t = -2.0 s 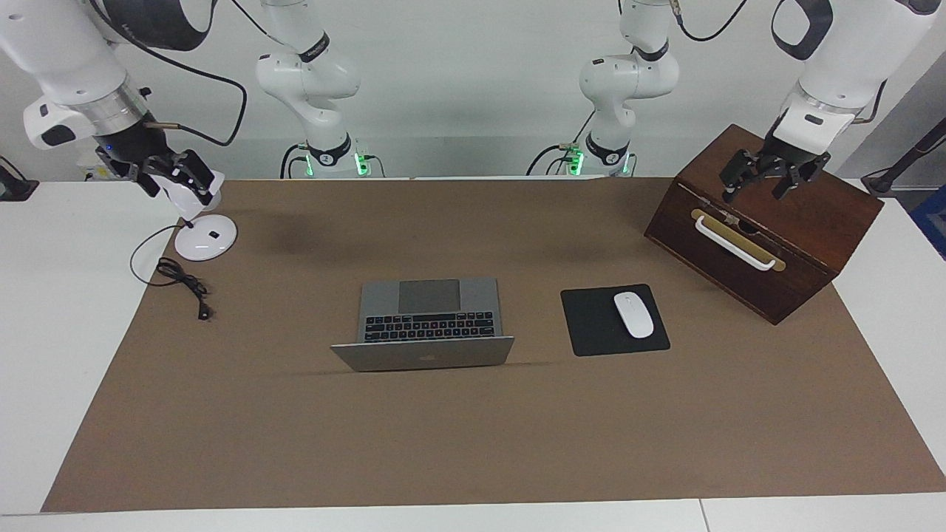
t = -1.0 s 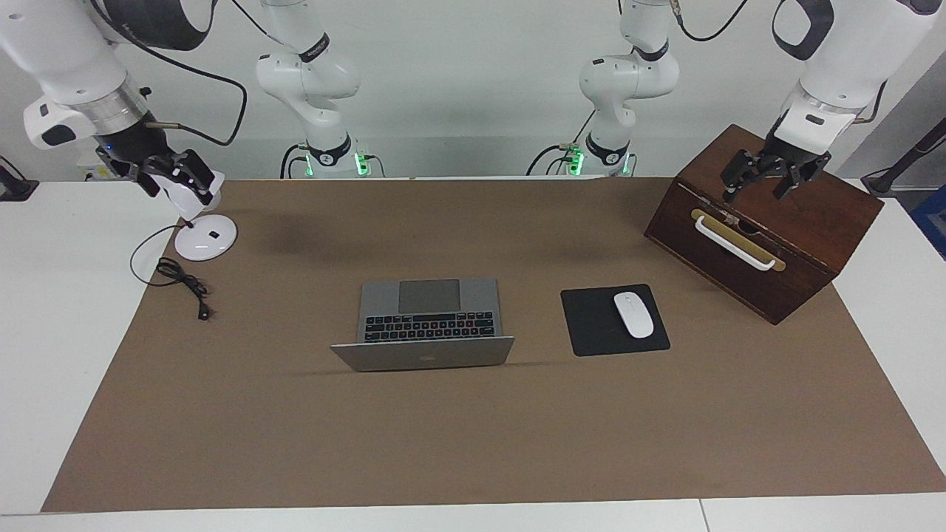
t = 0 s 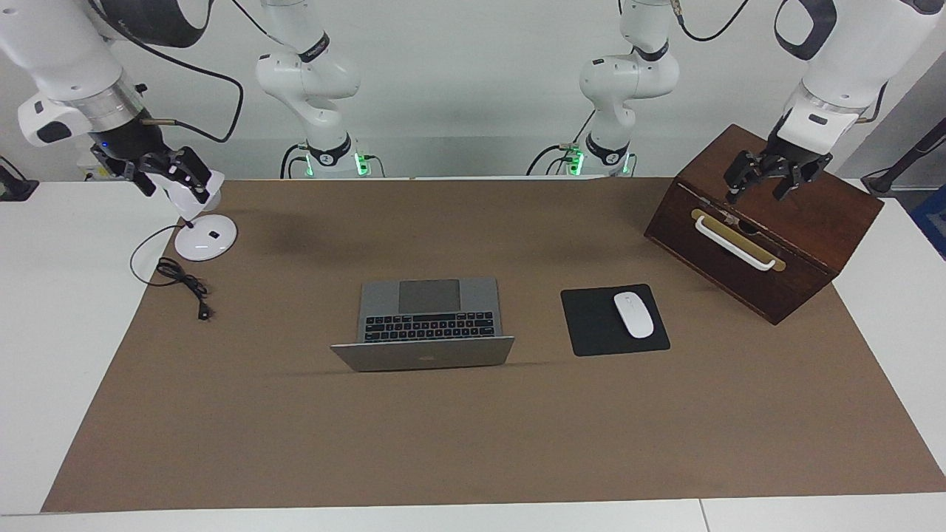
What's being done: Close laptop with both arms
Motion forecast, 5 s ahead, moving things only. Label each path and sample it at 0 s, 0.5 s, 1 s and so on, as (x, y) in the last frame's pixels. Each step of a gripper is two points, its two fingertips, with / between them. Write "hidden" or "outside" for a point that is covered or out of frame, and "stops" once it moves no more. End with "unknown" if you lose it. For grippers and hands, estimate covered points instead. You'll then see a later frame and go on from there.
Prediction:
robot's left gripper: (734, 198)/(778, 194) (750, 202)/(755, 201) (750, 203)/(751, 203) (716, 223)/(717, 223) (658, 241)/(659, 241) (585, 250)/(585, 250) (521, 263)/(521, 263) (491, 268)/(491, 268) (471, 274)/(471, 274) stops
robot's right gripper: (153, 193)/(203, 199) (164, 197)/(196, 201) (178, 201)/(181, 201) (173, 203)/(173, 203) (150, 234)/(151, 234) (117, 289)/(118, 289) (96, 335)/(97, 335) (150, 411)/(150, 411) (278, 409)/(279, 409) (345, 408)/(346, 408) (372, 401)/(372, 401)

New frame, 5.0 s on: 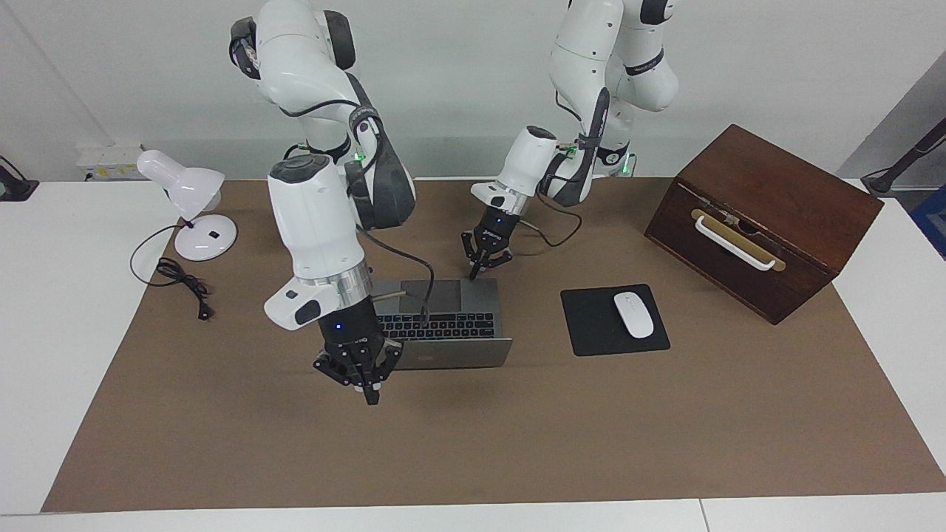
robot's left gripper: (471, 279)/(471, 279) (477, 276)/(477, 276) (491, 283)/(491, 283) stops
robot's right gripper: (372, 400)/(373, 400) (391, 373)/(392, 373) (390, 342)/(390, 342) (385, 327)/(385, 327) (379, 315)/(380, 315) (377, 301)/(378, 301) (375, 295)/(375, 295) (375, 289)/(375, 289) (377, 285)/(377, 285) (377, 279)/(377, 279) (376, 275)/(377, 275)

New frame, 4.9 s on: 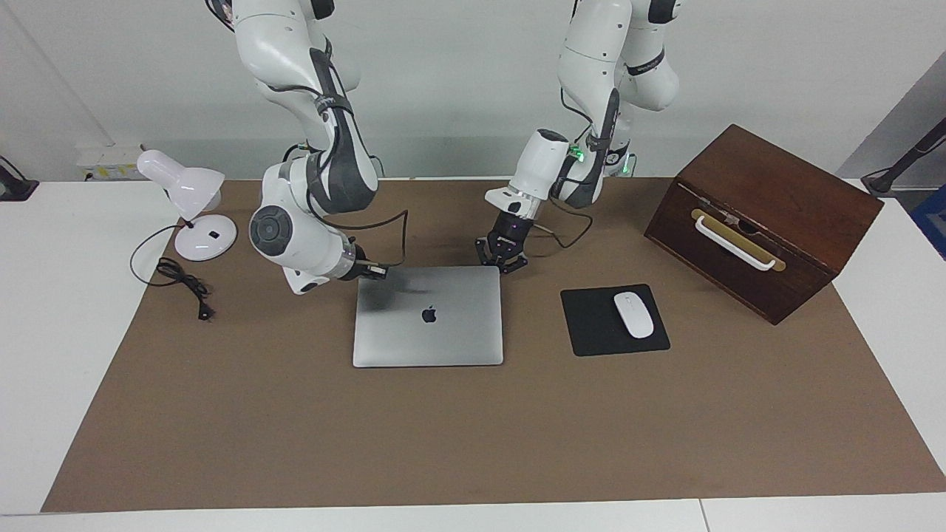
robot's left gripper: (486, 286)/(486, 286) (486, 286)/(486, 286) (486, 286)/(486, 286) (488, 285)/(488, 286) (500, 261)/(500, 261) (533, 232)/(533, 232) (591, 211)/(595, 211) (653, 196)/(693, 196) (707, 178)/(754, 174) (737, 181)/(783, 174) (728, 206)/(775, 201)
robot's right gripper: (376, 275)/(377, 275) (374, 284)/(374, 284) (299, 302)/(303, 303) (203, 264)/(212, 265) (145, 215)/(201, 220) (167, 183)/(226, 185) (167, 170)/(224, 171) (172, 197)/(225, 199) stops

